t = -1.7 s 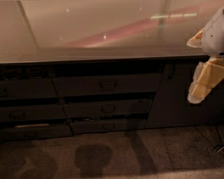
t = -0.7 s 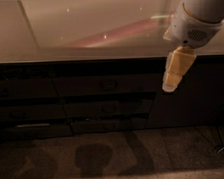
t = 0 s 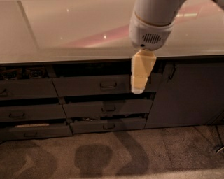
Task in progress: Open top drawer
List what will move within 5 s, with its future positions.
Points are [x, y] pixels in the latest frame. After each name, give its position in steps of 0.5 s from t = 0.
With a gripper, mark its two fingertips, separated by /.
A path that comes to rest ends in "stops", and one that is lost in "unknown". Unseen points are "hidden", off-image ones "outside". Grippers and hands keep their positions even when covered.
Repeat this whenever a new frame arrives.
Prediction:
robot gripper: [132, 39]/[137, 92] [129, 39]/[135, 90] [127, 42]/[138, 91] [126, 44]/[142, 92] [124, 43]/[140, 92] [127, 51]/[141, 91] [128, 53]/[141, 91] [128, 52]/[144, 94] [126, 55]/[144, 101] [126, 57]/[144, 101] [128, 60]/[145, 101]

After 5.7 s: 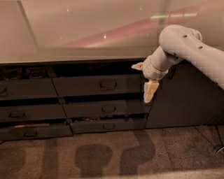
robot gripper: [132, 67]/[147, 102] [132, 67]/[146, 102] [131, 67]/[146, 104] [132, 67]/[145, 104] [134, 67]/[145, 102] [136, 68]/[146, 101] [134, 68]/[144, 99] [130, 66]/[140, 97] [128, 65]/[138, 95] [127, 65]/[138, 97] [125, 65]/[137, 98]

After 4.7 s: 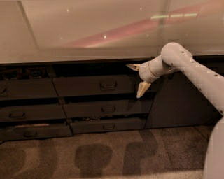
robot gripper: [126, 65]/[138, 97] [125, 65]/[136, 98] [126, 65]/[135, 99] [126, 65]/[133, 99] [126, 67]/[132, 101] [125, 71]/[131, 103] [125, 72]/[128, 100] [124, 74]/[126, 92] [124, 75]/[125, 85] stops

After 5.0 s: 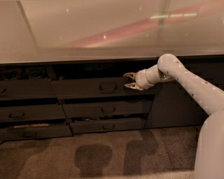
dark grey drawer: [108, 86] [108, 86] [108, 87] [108, 87] [108, 88] [108, 89] [108, 89] [108, 90] [108, 91] stops
green snack bag: [98, 65] [98, 66] [98, 67] [98, 67] [98, 68] [98, 69] [98, 70] [98, 71] [98, 72] stops
robot gripper: [124, 76]/[125, 85] [124, 77]/[125, 84] [125, 78]/[126, 85] [125, 78]/[126, 85] [125, 80]/[127, 86] [125, 81]/[127, 88] [125, 82]/[127, 88] [125, 83]/[127, 90] [125, 85]/[127, 92] [125, 86]/[127, 93] [125, 88]/[127, 95]

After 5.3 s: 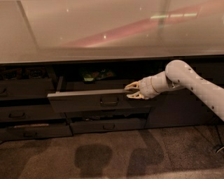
robot gripper: [125, 88]/[127, 95] [124, 89]/[125, 93] [121, 85]/[122, 86] [120, 82]/[121, 84] [120, 81]/[121, 83] [122, 82]/[122, 84] [123, 82]/[124, 84] [125, 82]/[126, 84] [126, 83]/[127, 85] [127, 86]/[127, 88] [127, 87]/[128, 89]

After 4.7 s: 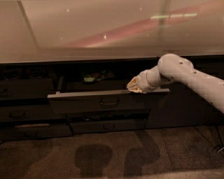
dark grey drawer: [109, 93] [109, 94] [109, 94] [109, 96] [109, 98] [109, 99] [109, 99] [109, 103] [110, 108] [110, 113] [110, 118]
green snack bag: [98, 74] [98, 75] [98, 76] [98, 78] [98, 79] [98, 81] [98, 81] [98, 85] [98, 89] [98, 95] [98, 100]
robot gripper: [127, 86]/[128, 88] [127, 88]/[128, 90] [127, 89]/[128, 91] [128, 90]/[129, 92] [129, 91]/[129, 93] [129, 92]/[129, 94] [127, 93]/[128, 95] [128, 97]/[129, 99] [129, 104]/[130, 106] [130, 110]/[131, 112] [131, 113]/[131, 115]

